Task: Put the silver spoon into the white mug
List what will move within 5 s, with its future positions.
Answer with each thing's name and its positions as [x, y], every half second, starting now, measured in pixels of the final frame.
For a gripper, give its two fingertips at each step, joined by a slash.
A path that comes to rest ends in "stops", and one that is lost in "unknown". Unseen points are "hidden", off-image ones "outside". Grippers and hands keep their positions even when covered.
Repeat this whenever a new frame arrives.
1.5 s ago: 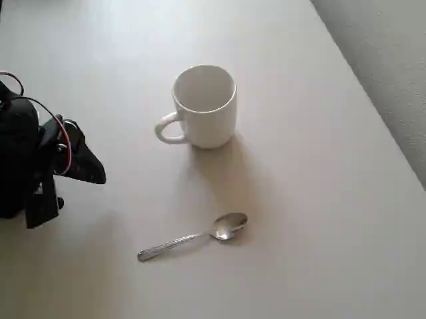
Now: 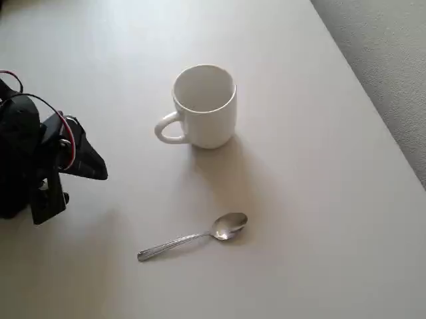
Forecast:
silver spoon: [195, 237] [195, 237] [195, 237] [195, 237] [195, 237] [195, 237] [194, 237] [192, 239] [190, 240] [188, 243] [188, 244]
gripper: [106, 179]/[106, 179] [109, 178]/[109, 178] [160, 168]/[177, 179] [193, 216]/[212, 247] [196, 229]/[212, 262] [191, 230]/[204, 258] [194, 237]/[198, 245] [193, 237]/[194, 239] [191, 240]/[192, 242] [188, 244]/[189, 247] [188, 244]/[189, 247]

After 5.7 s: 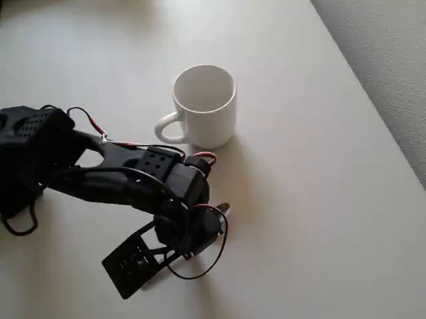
silver spoon: [188, 244] [186, 251] [186, 251] [186, 251] hidden hidden hidden hidden [158, 36] [177, 57] [197, 79]
gripper: [187, 244]/[189, 247] [193, 241]/[193, 241] [194, 232]/[196, 235] [180, 227]/[197, 245] [179, 230]/[184, 234] [180, 229]/[180, 229] [191, 207]/[192, 207] [180, 112]/[181, 112] [155, 19]/[155, 19] [163, 19]/[163, 19] [191, 75]/[202, 72]

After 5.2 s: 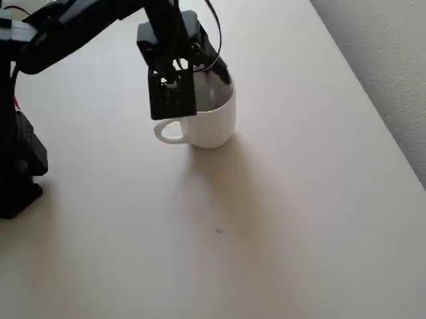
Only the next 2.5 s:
gripper: [189, 90]/[230, 84] outside [111, 133]/[111, 133] [110, 160]/[110, 160] stops

